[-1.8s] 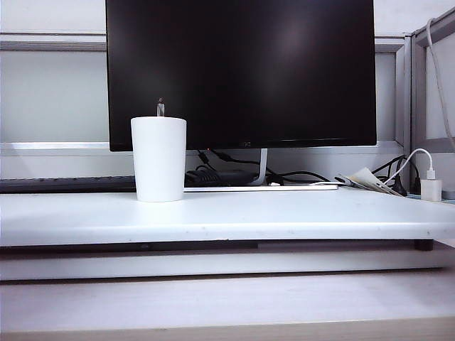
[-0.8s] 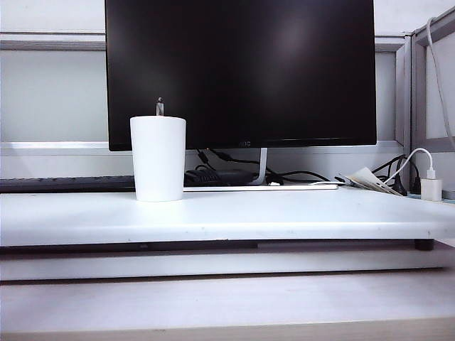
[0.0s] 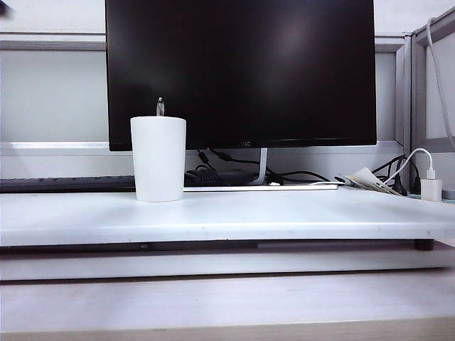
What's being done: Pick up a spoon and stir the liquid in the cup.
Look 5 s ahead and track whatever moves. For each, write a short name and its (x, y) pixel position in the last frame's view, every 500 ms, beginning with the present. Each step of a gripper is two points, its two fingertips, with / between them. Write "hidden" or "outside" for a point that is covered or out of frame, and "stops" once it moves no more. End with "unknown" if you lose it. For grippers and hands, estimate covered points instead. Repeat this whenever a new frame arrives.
robot's left gripper: (14, 7)/(14, 7) (92, 32)/(92, 32) (108, 58)/(108, 58) (110, 59)/(110, 59) (114, 56)/(114, 56) (115, 55)/(115, 55) stops
robot's right gripper: outside (277, 18)/(277, 18) (156, 32)/(170, 42) (133, 64)/(151, 70) (137, 80)/(155, 84) (144, 86)/(145, 86) (149, 84)/(149, 84) (177, 86)/(177, 86) (126, 75)/(126, 75) (156, 85)/(156, 85) (139, 75)/(139, 75)

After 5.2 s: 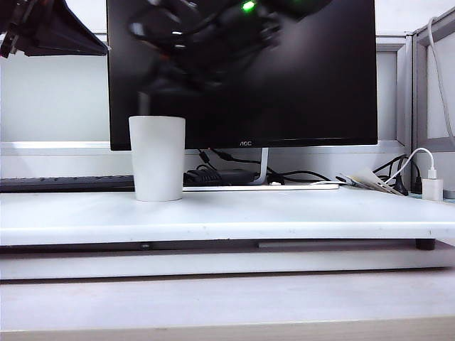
metal spoon: (146, 138) (169, 120) (145, 126) (147, 135) (152, 142) (150, 141) (163, 129) (156, 120) (161, 118) (165, 121) (158, 116)
robot's right gripper: (127, 76)/(127, 76) (168, 57)/(168, 57) (137, 67)/(138, 67) (149, 77)/(149, 77) (152, 86)/(153, 87) (143, 81)/(143, 81) (152, 71)/(152, 71) (154, 63)/(154, 63) (153, 70)/(153, 70) (139, 50)/(139, 50) (157, 54)/(157, 54)

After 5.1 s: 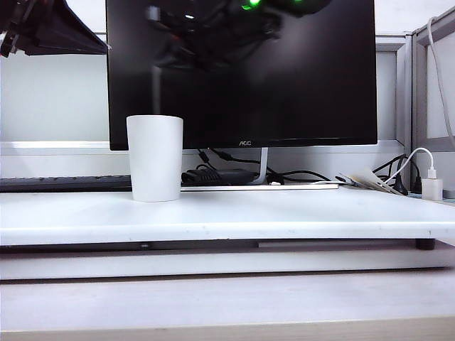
metal spoon: (156, 113) (164, 135) (142, 117) (147, 129) (152, 132) (154, 119) (161, 140) (171, 145) stops
robot's left gripper: (116, 51)/(116, 51) (116, 51)/(116, 51) (116, 51)/(116, 51) (115, 53)/(115, 53) (115, 53)/(115, 53) (115, 53)/(115, 53) (115, 53)/(115, 53) (115, 53)/(115, 53) (97, 32)/(97, 32) outside outside
robot's right gripper: (145, 47)/(145, 48) (158, 76)/(159, 77) (131, 56)/(131, 56) (141, 67)/(142, 67) (150, 79)/(150, 79) (140, 53)/(140, 53) (155, 82)/(164, 87) (158, 39)/(177, 50) outside outside (272, 5)/(272, 5)

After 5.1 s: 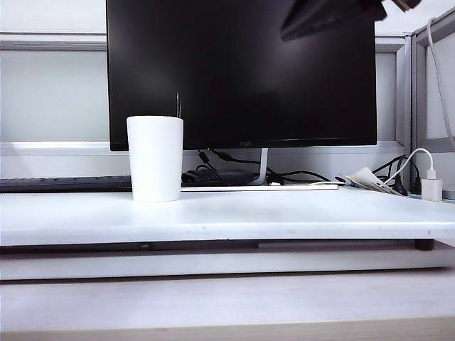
robot's right gripper: (273, 10)/(273, 10) (274, 13)/(274, 13) (275, 14)/(275, 15) (274, 14)/(275, 15) (274, 14)/(275, 15) (274, 15)/(275, 15) (274, 14)/(275, 15) (442, 32)/(442, 32) outside outside outside

